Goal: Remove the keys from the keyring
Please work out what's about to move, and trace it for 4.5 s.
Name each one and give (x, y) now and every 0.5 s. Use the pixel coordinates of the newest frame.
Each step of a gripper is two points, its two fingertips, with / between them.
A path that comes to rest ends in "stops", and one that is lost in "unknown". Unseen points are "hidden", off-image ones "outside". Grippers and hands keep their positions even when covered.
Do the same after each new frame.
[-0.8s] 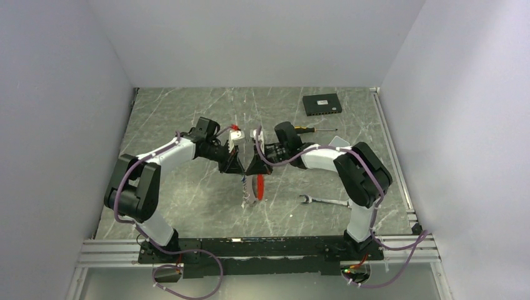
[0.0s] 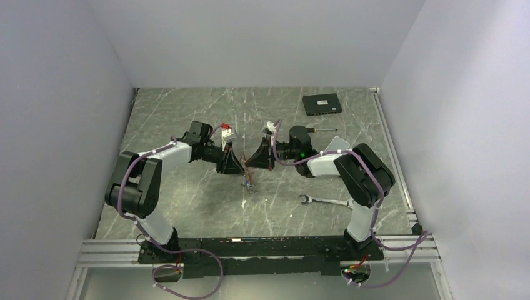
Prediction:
keyring with red handle and chain: (248, 172) (264, 167) (271, 171) stops
small key with blue head: (249, 186) (248, 186) (248, 186) (248, 186) (248, 186) hidden (239, 182) (219, 167) (212, 163) (212, 163)
robot's left gripper: (244, 171)/(244, 173) (238, 164)/(239, 166) (237, 159)/(239, 163) (236, 160)/(240, 167) (244, 176)/(245, 188) (252, 180)/(252, 190) (243, 178)/(243, 183) (215, 159)/(216, 164) (208, 128)/(220, 142) (165, 128)/(182, 128)
robot's right gripper: (245, 164)/(245, 164) (262, 155)/(262, 155) (261, 158)/(261, 158) (261, 163)/(265, 157) (265, 171)/(270, 165) (268, 175)/(272, 170) (275, 161)/(280, 156) (277, 161)/(282, 155) (292, 148)/(303, 136) (325, 137)/(341, 134)

